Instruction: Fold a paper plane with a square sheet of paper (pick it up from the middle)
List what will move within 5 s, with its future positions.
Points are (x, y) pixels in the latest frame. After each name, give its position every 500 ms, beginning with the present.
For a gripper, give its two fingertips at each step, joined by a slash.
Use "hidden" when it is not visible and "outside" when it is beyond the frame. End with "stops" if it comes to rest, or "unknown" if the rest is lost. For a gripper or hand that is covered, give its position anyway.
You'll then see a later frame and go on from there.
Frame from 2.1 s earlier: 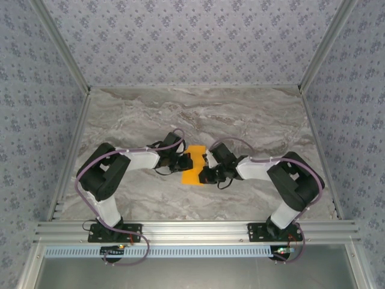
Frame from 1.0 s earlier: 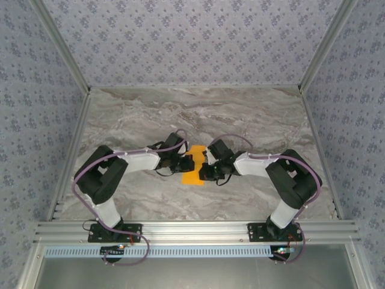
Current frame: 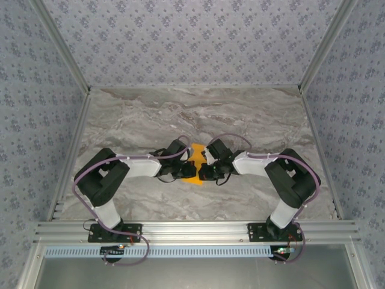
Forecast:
orange paper sheet: (196, 164) (196, 164) (196, 164) (196, 164) (197, 164) (196, 164) (196, 164) (196, 163) (196, 163) (196, 163) (185, 149)
robot's left gripper: (195, 174)/(195, 174) (193, 171)/(193, 171) (195, 169)/(195, 169) (183, 158)/(183, 158) (166, 150)/(178, 147) (162, 162)/(177, 155) (174, 166)/(187, 159) (187, 168)/(195, 163) (192, 165)/(198, 161) (195, 165)/(198, 163) (191, 156)/(191, 156)
robot's right gripper: (200, 179)/(200, 179) (200, 179)/(200, 179) (200, 179)/(200, 179) (200, 179)/(200, 179) (206, 166)/(212, 168) (204, 166)/(210, 168) (204, 166)/(205, 167) (206, 165)/(207, 165) (208, 165)/(209, 165) (207, 162)/(212, 164) (218, 151)/(233, 156)

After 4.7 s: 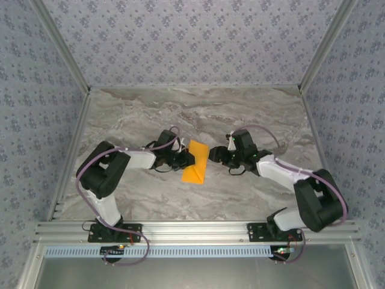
orange paper sheet: (196, 163) (177, 140) (165, 143) (176, 153) (182, 159) (183, 161) (183, 161) (199, 170) stops
robot's left gripper: (195, 164)/(196, 163) (181, 142)/(182, 142) (163, 149)/(163, 149) (180, 159)/(182, 161) (191, 147)/(208, 150) (142, 157)/(160, 148) (131, 167)/(148, 155) (140, 166)/(155, 155) (178, 164)/(185, 161) (192, 167)/(195, 166) (189, 167)/(191, 167)
robot's right gripper: (209, 156)/(218, 160) (226, 149)/(243, 155) (236, 151)/(255, 159) (241, 151)/(260, 161) (241, 151)/(258, 161) (193, 153)/(203, 154) (165, 163)/(172, 163) (183, 178)/(189, 176) (206, 171)/(220, 172) (215, 172)/(226, 177) (209, 177)/(217, 181)

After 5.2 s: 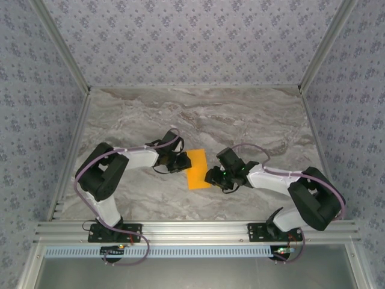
robot's left gripper: (187, 168)/(189, 167) (187, 168)/(189, 167) (187, 168)/(189, 167) (187, 168)/(189, 167) (187, 168)/(189, 167) (185, 160)/(188, 159) stops
robot's right gripper: (207, 180)/(214, 184) (204, 181)/(210, 184) (203, 178)/(208, 181) (202, 175)/(205, 177) (207, 183)/(207, 183) (200, 178)/(200, 178) (194, 176)/(194, 176) (191, 174)/(191, 174) stops

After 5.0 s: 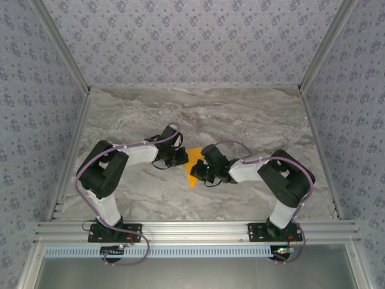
robot's left gripper: (185, 162)/(187, 161) (185, 162)/(187, 161) (185, 162)/(187, 161) (185, 162)/(187, 161) (185, 162)/(187, 162) (179, 158)/(183, 157) (177, 159)/(180, 158) (189, 170)/(189, 170) (188, 173)/(189, 173) stops
robot's right gripper: (192, 174)/(192, 174) (191, 173)/(191, 173) (191, 173)/(191, 173) (192, 173)/(192, 173) (192, 174)/(192, 174) (188, 171)/(193, 174) (192, 174)/(193, 174) (193, 174)/(193, 174) (193, 174)/(193, 174) (197, 173)/(197, 173) (204, 168)/(204, 168)

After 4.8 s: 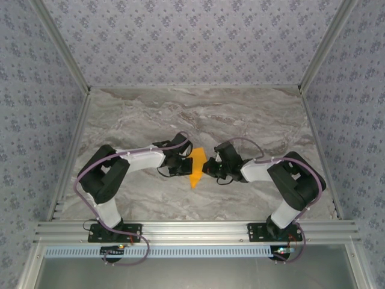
robot's left gripper: (189, 173)/(189, 173) (188, 173)/(189, 173) (188, 173)/(189, 173) (188, 173)/(189, 173) (188, 173)/(189, 173) (188, 173)/(189, 173) (188, 173)/(189, 173) (188, 172)/(189, 172) (184, 168)/(188, 168) (194, 183)/(194, 183) (192, 186)/(192, 186)
robot's right gripper: (203, 170)/(203, 170) (201, 166)/(201, 166) (211, 161)/(211, 161) (198, 176)/(198, 176) (191, 183)/(191, 183) (189, 187)/(189, 187) (194, 180)/(194, 180) (202, 170)/(202, 170) (205, 172)/(205, 172) stops

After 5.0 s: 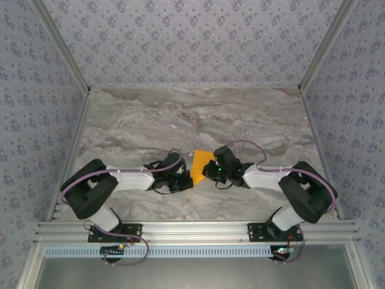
robot's left gripper: (192, 186)/(192, 186) (191, 186)/(192, 186) (190, 185)/(190, 185) (190, 185)/(190, 185) (190, 185)/(191, 185) (190, 185)/(191, 185) (192, 177)/(195, 177) (192, 170)/(193, 170) (190, 171)/(191, 171) stops
robot's right gripper: (203, 173)/(203, 173) (196, 180)/(196, 180) (196, 180)/(196, 180) (211, 171)/(211, 171) (200, 172)/(200, 172) (204, 171)/(204, 171) (216, 164)/(218, 165) (211, 166)/(218, 171) (207, 169)/(213, 173) (205, 167)/(209, 171) (203, 169)/(204, 170)

